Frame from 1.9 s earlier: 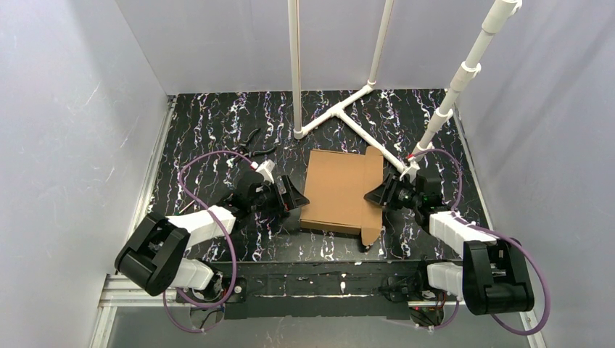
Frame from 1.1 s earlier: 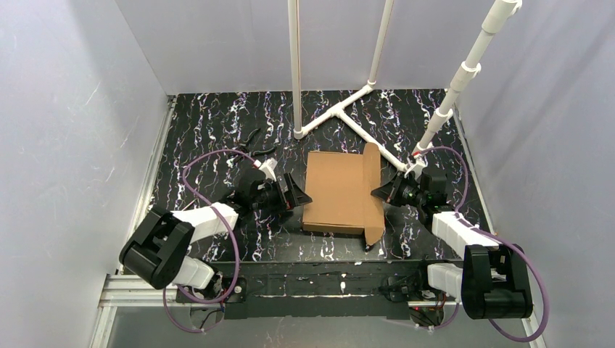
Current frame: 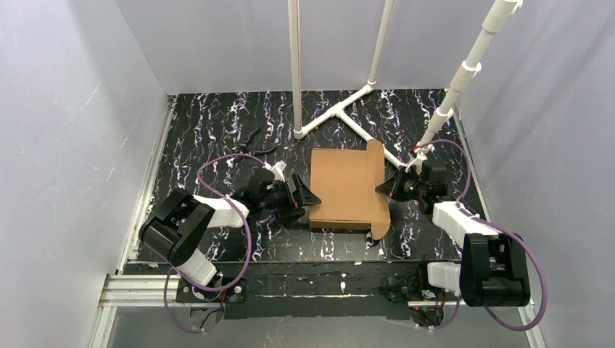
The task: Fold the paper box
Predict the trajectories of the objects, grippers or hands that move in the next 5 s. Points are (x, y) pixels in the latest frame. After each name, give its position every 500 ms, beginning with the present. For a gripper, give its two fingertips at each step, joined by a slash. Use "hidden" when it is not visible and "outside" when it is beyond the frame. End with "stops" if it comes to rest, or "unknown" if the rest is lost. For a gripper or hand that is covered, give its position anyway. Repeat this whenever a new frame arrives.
brown cardboard box: (347, 190) (351, 188) (353, 186) (352, 184) (326, 169) (322, 156) (328, 153) (320, 170) (328, 197) (327, 211) (327, 211)
robot's left gripper: (305, 210)/(321, 200) (310, 208)/(326, 199) (319, 204)/(332, 195) (324, 201)/(332, 195) (292, 187)/(299, 183) (266, 177)/(280, 179) (270, 155)/(283, 172) (275, 156)/(282, 175) (300, 190)/(302, 206) (293, 198)/(303, 225) (288, 243)/(299, 251)
robot's right gripper: (379, 188)/(379, 188) (383, 189)/(383, 189) (385, 189)/(385, 189) (376, 190)/(391, 193) (382, 184)/(399, 182) (377, 182)/(382, 179) (351, 171)/(351, 171) (380, 165)/(381, 165) (389, 168)/(390, 167) (387, 180)/(389, 178) (373, 201)/(374, 198)

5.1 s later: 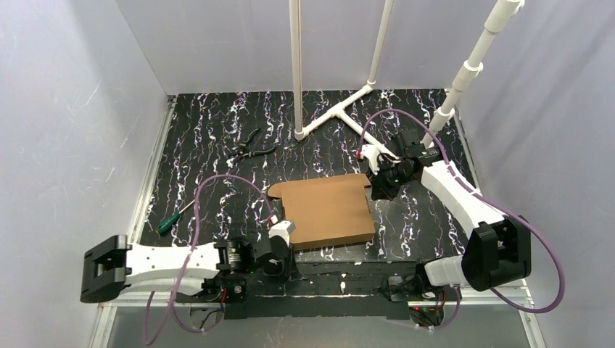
brown cardboard box: (327, 211) (329, 206) (336, 201) (343, 197) (343, 197) (337, 197) (311, 192) (308, 189) stops
robot's left gripper: (297, 273)/(300, 274) (289, 241)/(290, 240) (289, 207)/(291, 206) (294, 174)/(300, 172) (259, 200)/(281, 198) (257, 217)/(277, 214) (257, 222)/(276, 217) (260, 234)/(278, 225) (264, 182)/(288, 184) (265, 165)/(285, 168) (270, 168)/(288, 169)
robot's right gripper: (372, 198)/(372, 198) (357, 165)/(357, 165) (358, 192)/(358, 192) (350, 202)/(350, 202) (380, 206)/(380, 206) (365, 213)/(365, 213) (313, 214)/(313, 214) (348, 198)/(354, 180) (360, 187)/(378, 176) (354, 188)/(370, 181) (353, 186)/(367, 182)

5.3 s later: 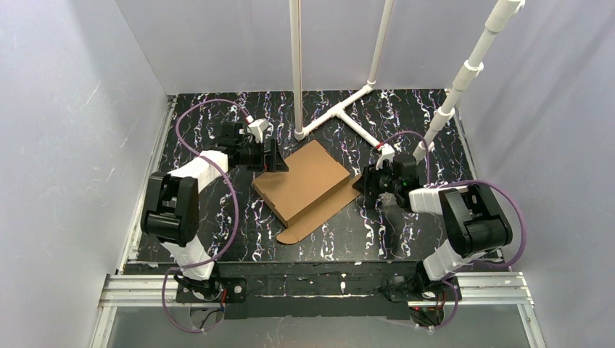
brown cardboard box: (307, 186) (303, 189) (302, 191) (300, 192) (301, 192) (302, 192) (301, 194) (300, 195) (301, 197) (300, 200) (301, 204)
robot's left gripper: (270, 168)/(288, 169) (271, 172)/(288, 172) (270, 174)/(288, 174) (271, 175)/(289, 174) (272, 175)/(289, 175) (272, 175)/(289, 175) (273, 176)/(289, 176) stops
robot's right gripper: (354, 184)/(364, 182) (356, 183)/(358, 182) (351, 184)/(353, 183) (348, 184)/(349, 184) (349, 184)/(351, 183) (351, 187)/(351, 187) (351, 187)/(351, 187) (350, 187)/(350, 187) (348, 185)/(348, 185) (345, 180)/(345, 180) (342, 181)/(345, 176)

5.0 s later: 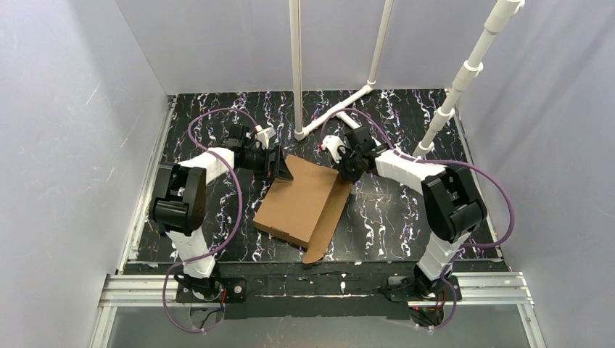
robot's left gripper: (278, 180)/(293, 178) (252, 163)/(271, 156) (256, 199)/(271, 194) (237, 215)/(246, 210) (258, 216)/(262, 213) (253, 208)/(260, 204) (258, 209)/(272, 202) (262, 213)/(276, 206) stops
robot's right gripper: (343, 178)/(343, 178) (345, 184)/(354, 169) (351, 230)/(345, 207) (336, 195)/(336, 195) (324, 181)/(324, 181) (338, 184)/(342, 175) (369, 243)/(355, 224) (355, 239)/(343, 224) (349, 236)/(341, 226) (347, 233)/(342, 226) (344, 228)/(342, 222)

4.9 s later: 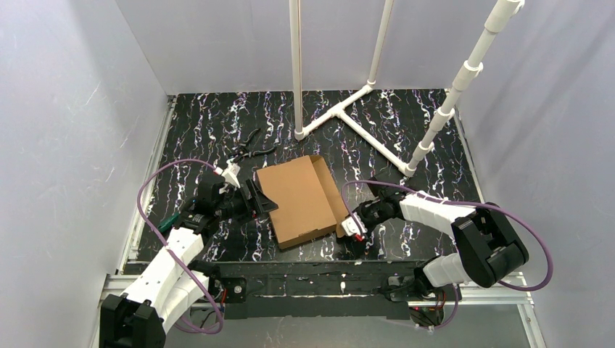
robot's left gripper: (263, 213)/(277, 205) (263, 213)/(277, 206) (281, 193)/(295, 190) (321, 190)/(331, 188) (327, 193)/(335, 191) (328, 194)/(333, 193) stops
robot's right gripper: (346, 231)/(342, 225) (343, 224)/(341, 219) (341, 223)/(340, 219) (341, 224)/(339, 220) (340, 224)/(339, 221) (340, 223)/(340, 222) (339, 220)/(339, 220) (339, 220)/(339, 220) (341, 224)/(339, 220) (338, 229)/(335, 222) (334, 227)/(332, 220)

